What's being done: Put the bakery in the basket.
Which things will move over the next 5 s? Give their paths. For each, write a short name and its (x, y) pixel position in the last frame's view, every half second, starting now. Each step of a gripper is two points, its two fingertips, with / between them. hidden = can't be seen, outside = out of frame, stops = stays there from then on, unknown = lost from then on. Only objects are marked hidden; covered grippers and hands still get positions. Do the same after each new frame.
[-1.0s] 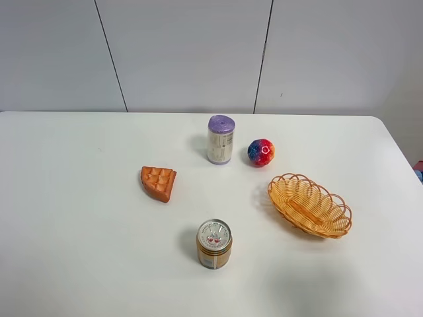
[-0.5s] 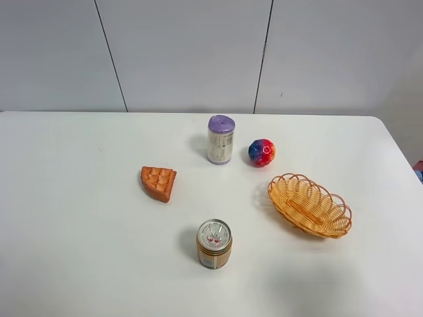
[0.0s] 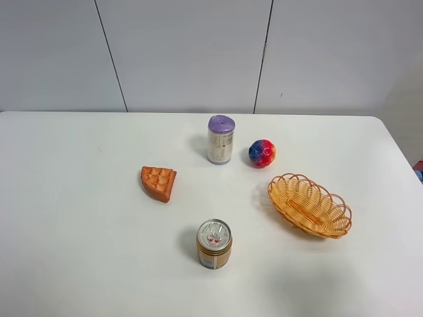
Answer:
orange-brown waffle wedge: (159, 183) (159, 183) (159, 183) (159, 183) (159, 183) (162, 184) (188, 160) (215, 136) (246, 134) (290, 189) (314, 203)
black robot gripper: outside (117, 125)/(108, 118) (159, 164)/(141, 154) (178, 184)/(149, 174) (178, 186)/(149, 176) (179, 191)/(152, 181) (204, 165)/(178, 158) (229, 140)/(204, 134) (261, 139)/(236, 133) (307, 195)/(282, 189) (333, 210)/(306, 203)

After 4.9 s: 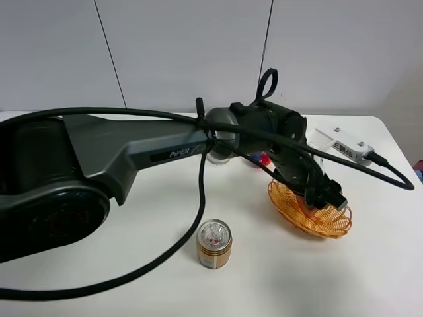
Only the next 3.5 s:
orange-brown waffle wedge: (313, 200) (317, 213) (319, 212) stops
black robot gripper: (332, 206)/(305, 201) (335, 221)/(309, 212) (312, 150)/(292, 147) (294, 96)/(279, 97) outside outside outside outside

